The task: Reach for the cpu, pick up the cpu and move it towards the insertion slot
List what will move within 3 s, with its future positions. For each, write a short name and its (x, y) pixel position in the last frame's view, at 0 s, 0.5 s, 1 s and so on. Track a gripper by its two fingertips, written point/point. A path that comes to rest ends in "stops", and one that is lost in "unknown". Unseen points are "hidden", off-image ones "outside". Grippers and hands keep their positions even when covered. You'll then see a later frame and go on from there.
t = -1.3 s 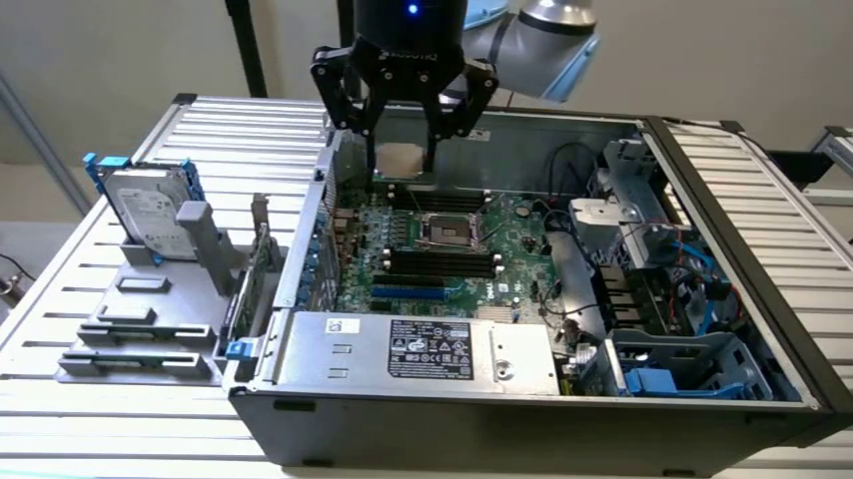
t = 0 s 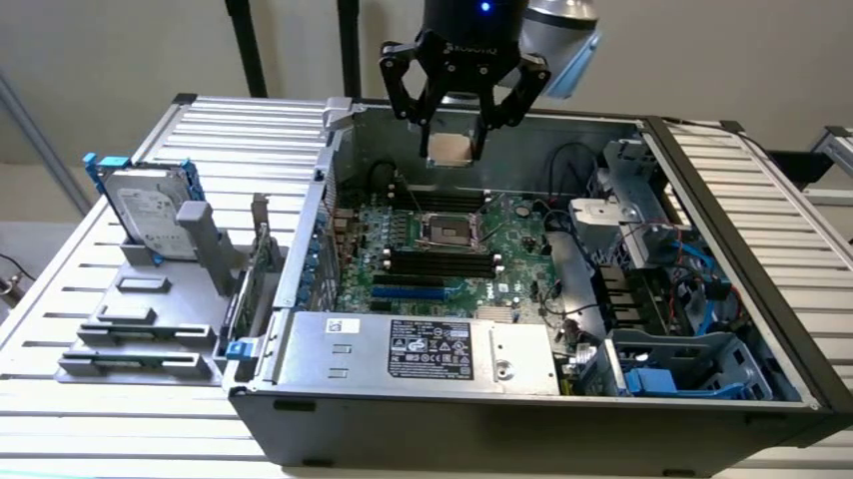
square silver CPU: (449, 149) (453, 143) (457, 137) (461, 131) (464, 125) stops
black two-finger gripper: (422, 156)/(476, 158) (427, 149)/(479, 152) (432, 143)/(482, 146) (437, 137)/(484, 139) (442, 130)/(487, 133) stops

